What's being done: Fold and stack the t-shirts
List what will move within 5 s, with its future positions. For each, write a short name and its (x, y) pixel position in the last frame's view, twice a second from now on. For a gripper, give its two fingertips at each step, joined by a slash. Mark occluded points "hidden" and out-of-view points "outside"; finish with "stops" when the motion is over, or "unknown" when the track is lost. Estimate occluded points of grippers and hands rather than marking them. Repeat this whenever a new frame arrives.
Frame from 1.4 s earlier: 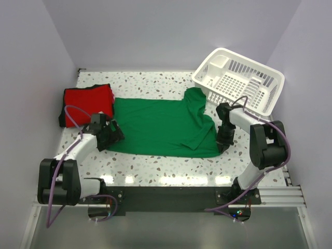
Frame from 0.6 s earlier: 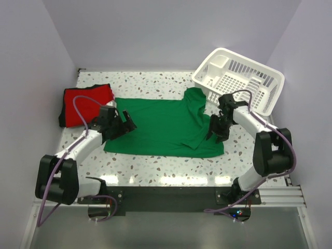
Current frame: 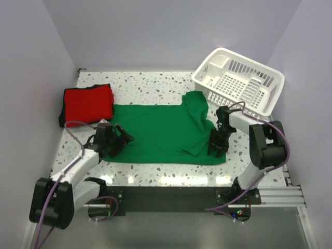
robot's left gripper: (121, 150)/(133, 138) (117, 160)/(127, 145) (114, 147)/(128, 137) (114, 147)/(128, 137) (114, 147)/(128, 138) (114, 147)/(128, 137) (115, 148)/(129, 139) (116, 145)/(131, 136) (119, 135)/(134, 128) (123, 126)/(137, 120) (126, 123)/(140, 117)
robot's right gripper: (208, 154)/(216, 157) (211, 156)/(219, 159) (194, 155)/(202, 157) (192, 160)/(199, 161) (194, 161)/(197, 161) (190, 151)/(190, 151) (184, 144)/(184, 144) (176, 137)/(183, 136) (201, 122)/(212, 124) (206, 123)/(217, 126) (207, 122)/(214, 124)

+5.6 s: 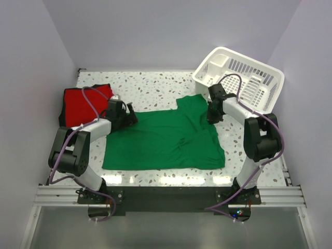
green t-shirt: (164, 139) (164, 141) (163, 143) (163, 143) (164, 146) (167, 152) (168, 156) stops
robot's left gripper: (122, 126)/(137, 120) (120, 129)/(135, 123) (122, 125)/(137, 120) (122, 130)/(137, 125) (122, 138)/(136, 132) (122, 149)/(136, 141) (118, 139)/(133, 132) (117, 131)/(132, 125) (117, 128)/(132, 122) stops
robot's right gripper: (211, 124)/(211, 124) (216, 137)/(222, 138) (210, 130)/(219, 131) (196, 137)/(205, 138) (198, 140)/(206, 141) (203, 150)/(213, 152) (204, 132)/(214, 133) (201, 119)/(211, 119) (197, 111)/(206, 111) (197, 108)/(205, 108) (199, 108)/(206, 109)

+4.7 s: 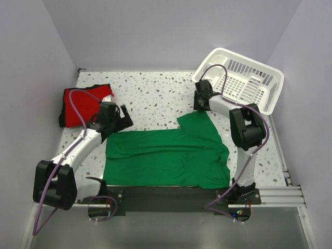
robot's left gripper: (116, 128)/(132, 122) (115, 128)/(131, 122) (114, 128)/(130, 121) (113, 129)/(129, 122) (113, 131)/(129, 124) (113, 132)/(129, 126) (113, 132)/(129, 125) (112, 134)/(128, 127) (111, 135)/(127, 129) (104, 135)/(115, 130) (104, 131)/(110, 128)
robot's right gripper: (197, 108)/(204, 109) (200, 108)/(205, 109) (200, 109)/(205, 110) (201, 109)/(206, 109) (196, 108)/(203, 107) (191, 113)/(199, 111) (188, 116)/(196, 114) (184, 118)/(192, 115) (185, 117)/(189, 115) (191, 118)/(192, 118) (192, 119)/(192, 119)

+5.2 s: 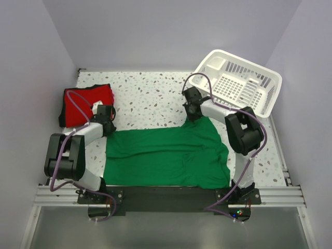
green t-shirt: (168, 156) (168, 156) (168, 151) (169, 145) (169, 148) (169, 155) (169, 158) stops
robot's left gripper: (106, 131)/(110, 129) (109, 130)/(110, 130) (112, 120)/(112, 120) (113, 110)/(113, 110) (112, 117)/(112, 117) (111, 126)/(111, 126) (109, 135)/(109, 135) (101, 140)/(114, 134) (109, 137)/(120, 132) (111, 137)/(120, 133) (115, 138)/(118, 137)
robot's right gripper: (193, 119)/(193, 119) (195, 120)/(195, 120) (197, 105)/(197, 105) (200, 101)/(200, 101) (209, 118)/(209, 118) (213, 139)/(213, 139) (210, 154)/(210, 154) (205, 163)/(216, 161) (214, 142)/(223, 144) (219, 140)/(227, 142) (218, 138)/(223, 140)

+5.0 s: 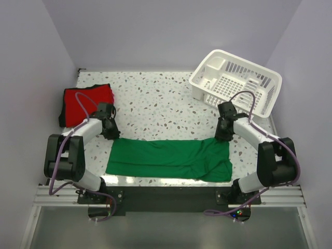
green t-shirt: (169, 159) (169, 159) (169, 157) (169, 157) (169, 157) (167, 154) (162, 150) stops
robot's left gripper: (116, 138)/(118, 137) (114, 137)/(115, 137) (111, 135)/(111, 135) (104, 136)/(114, 131) (119, 133)/(132, 128) (123, 146)/(136, 140) (113, 139)/(128, 133) (112, 138)/(127, 133) (112, 142)/(126, 137) stops
robot's right gripper: (218, 139)/(223, 140) (222, 139)/(222, 139) (225, 140)/(225, 140) (225, 138)/(228, 138) (217, 137)/(225, 138) (206, 151)/(214, 151) (196, 143)/(202, 143) (196, 144)/(200, 144) (194, 145)/(200, 145) (197, 146)/(198, 146) (204, 150)/(204, 150)

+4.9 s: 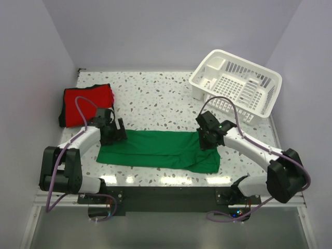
green t-shirt: (160, 150) (160, 150) (160, 150) (160, 150) (160, 151) (160, 151) (161, 151) (161, 151) (158, 149) (151, 141) (143, 135)
robot's left gripper: (111, 143)/(126, 138) (111, 143)/(126, 138) (111, 144)/(126, 139) (114, 135)/(129, 130) (114, 142)/(127, 133) (110, 148)/(123, 137) (112, 139)/(125, 130) (128, 141)/(142, 137) (121, 152)/(137, 148) (118, 154)/(134, 148) (117, 154)/(132, 146)
robot's right gripper: (202, 148)/(202, 148) (208, 159)/(208, 159) (211, 164)/(216, 163) (199, 145)/(206, 145) (207, 143)/(213, 144) (209, 143)/(215, 144) (201, 128)/(209, 129) (193, 145)/(202, 146) (187, 142)/(195, 143) (170, 123)/(178, 123) (160, 110)/(168, 110)

